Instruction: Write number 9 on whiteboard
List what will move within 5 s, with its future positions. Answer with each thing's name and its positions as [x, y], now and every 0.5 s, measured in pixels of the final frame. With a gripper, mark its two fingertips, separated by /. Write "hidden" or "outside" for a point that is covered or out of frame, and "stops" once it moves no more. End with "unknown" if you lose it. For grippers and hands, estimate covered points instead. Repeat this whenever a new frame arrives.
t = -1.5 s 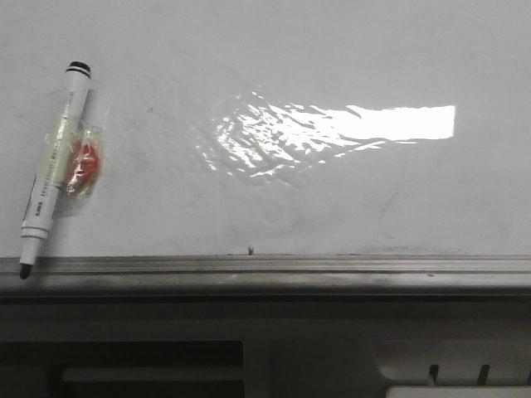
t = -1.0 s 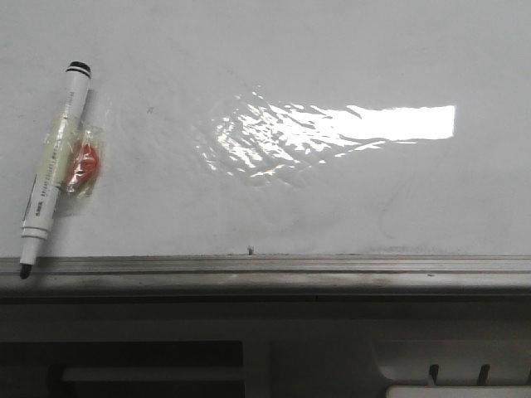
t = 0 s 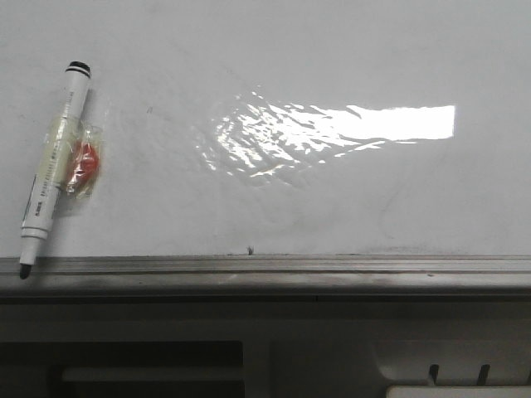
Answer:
white marker with taped red magnet: [55, 166] [55, 166] [55, 166] [55, 166] [55, 166] [55, 166] [55, 166] [55, 166] [71, 154] [98, 134] [130, 116]
left gripper: outside outside outside outside outside outside outside [23, 171]/[10, 149] [71, 184]/[42, 169] [90, 176]/[63, 160] [115, 170]/[92, 149]

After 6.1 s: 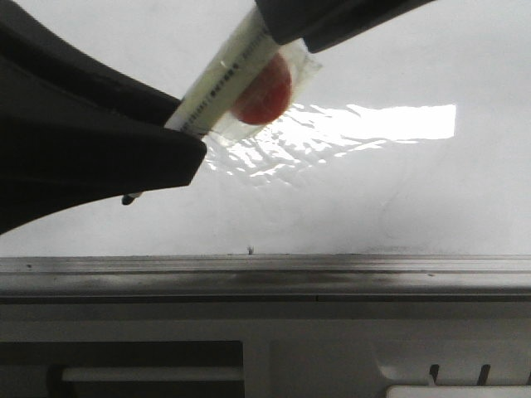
white marker with taped red magnet: [221, 86] [256, 65] [303, 19] [333, 3] [326, 2] [341, 101] [256, 70] [209, 77] [164, 93] [98, 126] [93, 158]
left gripper: [197, 163]/[176, 119] [202, 161]/[178, 104] outside outside outside outside [143, 58]/[107, 38] [226, 131]/[187, 95] [183, 129]/[138, 78] [121, 145]/[75, 70] [116, 174]/[101, 116]
right gripper: [269, 25]/[305, 37] [297, 19]/[329, 26] [319, 0]/[348, 0] outside outside [359, 50]/[392, 61] [283, 5]/[320, 24] [234, 6]/[278, 28] [259, 11]/[289, 31] [296, 24]/[305, 39] [294, 23]/[304, 37]

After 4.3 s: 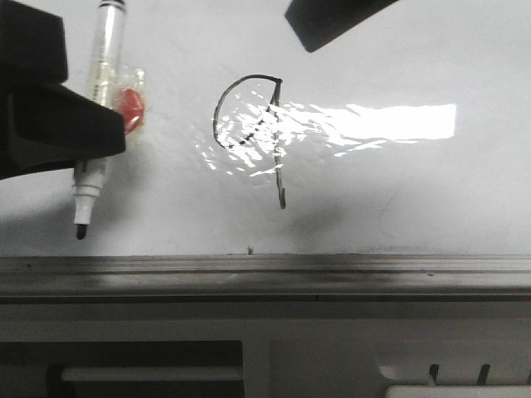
white marker with taped red magnet: [100, 113] [95, 146] [91, 158] stops
left gripper: [123, 133]/[65, 51] [118, 163]/[92, 99] [119, 178]/[105, 120] [118, 159]/[88, 90] [67, 65]/[37, 48] outside outside outside outside outside outside

